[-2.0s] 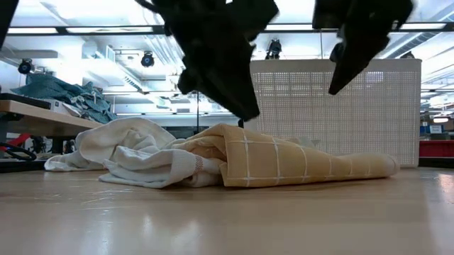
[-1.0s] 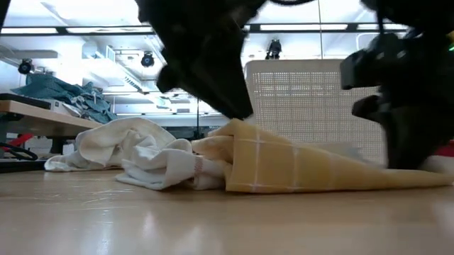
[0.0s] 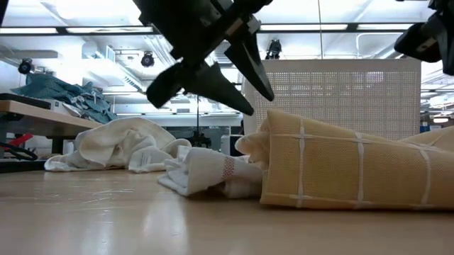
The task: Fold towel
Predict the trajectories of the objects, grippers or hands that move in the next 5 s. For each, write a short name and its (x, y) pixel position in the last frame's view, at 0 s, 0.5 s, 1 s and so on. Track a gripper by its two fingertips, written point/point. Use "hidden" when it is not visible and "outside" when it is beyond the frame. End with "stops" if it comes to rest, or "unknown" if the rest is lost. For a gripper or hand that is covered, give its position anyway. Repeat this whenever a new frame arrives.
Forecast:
yellow checked towel: (362, 166) (362, 166) (360, 158) (347, 154) (330, 163) (331, 166) (335, 167) (339, 167) (353, 168) stops
white towel with red stripes: (294, 174) (294, 174) (294, 174) (290, 172) (284, 169) (284, 169) (286, 170) (287, 170) (294, 169) stops
robot's left gripper: (251, 113)/(268, 102) (252, 130)/(269, 118) (273, 125)/(278, 122) (241, 107)/(241, 107) (229, 155)/(230, 155) (227, 133)/(234, 132) (268, 111)/(273, 109) (245, 160)/(249, 158) (248, 141)/(253, 138) (274, 154)/(279, 151) (267, 140)/(272, 137)
robot's right gripper: outside/(453, 72) (453, 81)/(443, 85) outside/(439, 89) outside/(437, 92) (442, 97)/(426, 102) (395, 160)/(389, 160) (398, 174)/(398, 174) (401, 139)/(401, 139) (413, 173)/(413, 173) (433, 140)/(433, 140) outside

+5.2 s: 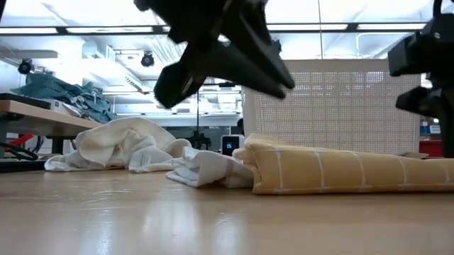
yellow checked towel: (353, 169) (353, 169) (353, 169) (353, 169) (352, 164) (351, 153) (351, 142) (350, 138) (348, 139) (348, 147) (348, 158)
robot's left gripper: (280, 98)/(286, 93) (257, 145)/(261, 144) (255, 148)/(259, 148) (249, 155)/(253, 154) (248, 152)/(251, 152) (230, 131)/(234, 132) (254, 115)/(257, 116) (267, 133)/(270, 133) (241, 148)/(243, 149) (233, 127)/(236, 128) (284, 102)/(288, 100)
robot's right gripper: (453, 163)/(453, 163) (389, 144)/(389, 144) (381, 140)/(380, 140) (380, 163)/(370, 160) (373, 151)/(373, 151) (361, 128)/(361, 128) (352, 138)/(352, 138) (358, 159)/(358, 159) (352, 135)/(350, 134) (367, 118)/(364, 119) (378, 157)/(378, 157)

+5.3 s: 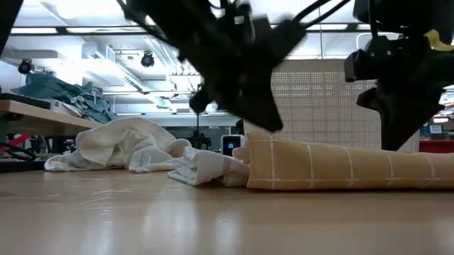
yellow checked towel: (348, 164) (369, 163) (377, 164) (372, 164) (361, 164) (354, 164) (375, 135) (385, 108) (389, 125) (392, 152) (394, 169)
white towel with red stripes: (294, 169) (310, 169) (318, 169) (316, 169) (309, 169) (304, 169) (302, 174) (310, 178) stops
robot's left gripper: (273, 130)/(277, 130) (246, 159)/(249, 159) (304, 90)/(309, 87) (280, 119)/(284, 117) (279, 121)/(283, 120) (278, 122)/(282, 121) (254, 180)/(258, 180) (275, 192)/(276, 192) (287, 136)/(288, 136) (297, 126)/(312, 110) (337, 63)/(352, 40)
robot's right gripper: (386, 152)/(386, 152) (414, 173)/(414, 173) (427, 127)/(427, 127) outside outside outside outside (436, 41)/(436, 41) outside outside outside

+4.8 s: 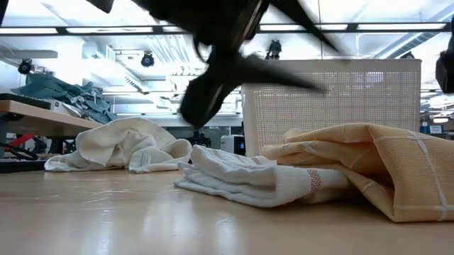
yellow checked towel: (394, 169) (392, 169) (391, 171) (393, 170) (392, 167) (391, 163) (390, 152) (389, 127) (387, 103) (371, 82) (342, 90)
robot's left gripper: (321, 91)/(339, 65) (339, 123)/(349, 113) (357, 157)/(365, 149) (367, 145)/(367, 144) (388, 75)/(388, 75) (258, 115)/(260, 113) (258, 149)/(284, 130) (291, 163)/(313, 146) (334, 89)/(335, 88) (284, 60)/(284, 60) (251, 76)/(251, 76)
robot's right gripper: outside outside outside outside outside outside outside outside outside (426, 36)/(425, 37) (385, 89)/(385, 89)

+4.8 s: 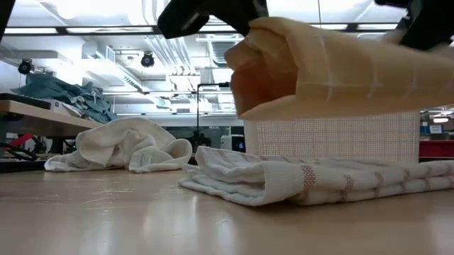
yellow checked towel: (348, 72) (333, 116) (325, 138) (323, 142) (323, 147) (313, 146) (305, 145) (304, 145) (306, 146) (310, 146) (313, 147)
white towel with red stripes: (314, 178) (314, 179) (314, 180) (314, 181) (314, 183) (307, 188) (302, 191) (302, 190) (303, 189) (306, 188) (306, 186)
robot's left gripper: (264, 53)/(264, 53) (243, 92)/(243, 92) (216, 110)/(228, 106) (209, 105)/(228, 96) (291, 147)/(302, 143) (282, 149)/(294, 143) (304, 124)/(313, 119) (174, 180)/(180, 179) (193, 90)/(199, 87) (241, 132)/(246, 131) (174, 174)/(179, 174)
robot's right gripper: (392, 62)/(391, 62) (374, 118)/(373, 118) (376, 139)/(369, 140) (390, 106)/(380, 111) (410, 131)/(405, 132) (397, 148)/(397, 148) (346, 141)/(346, 141) (348, 186)/(348, 186) (340, 138)/(340, 138) (315, 134)/(315, 134) (318, 166)/(318, 166)

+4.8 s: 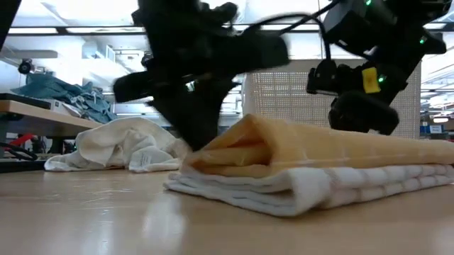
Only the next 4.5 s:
yellow checked towel: (312, 147) (313, 147) (313, 149) (306, 157) (300, 155) (304, 152) (302, 156) stops
white towel with red stripes: (306, 186) (306, 186) (305, 186) (302, 188) (301, 187) (305, 185) (301, 189) (297, 190) stops
robot's left gripper: (201, 158)/(206, 158) (176, 153)/(182, 153) (290, 106)/(297, 102) (296, 197)/(305, 195) (217, 227)/(227, 226) (276, 97)/(283, 94) (250, 174)/(256, 173) (247, 173)/(254, 172) (216, 180)/(224, 178) (227, 156)/(233, 155)
robot's right gripper: (320, 166)/(320, 166) (314, 136)/(314, 136) (361, 115)/(361, 115) (377, 181)/(377, 181) (372, 184)/(372, 184) (364, 154)/(364, 154) (310, 137)/(310, 137) (308, 174)/(308, 174) (297, 152)/(297, 152) (295, 121)/(295, 121)

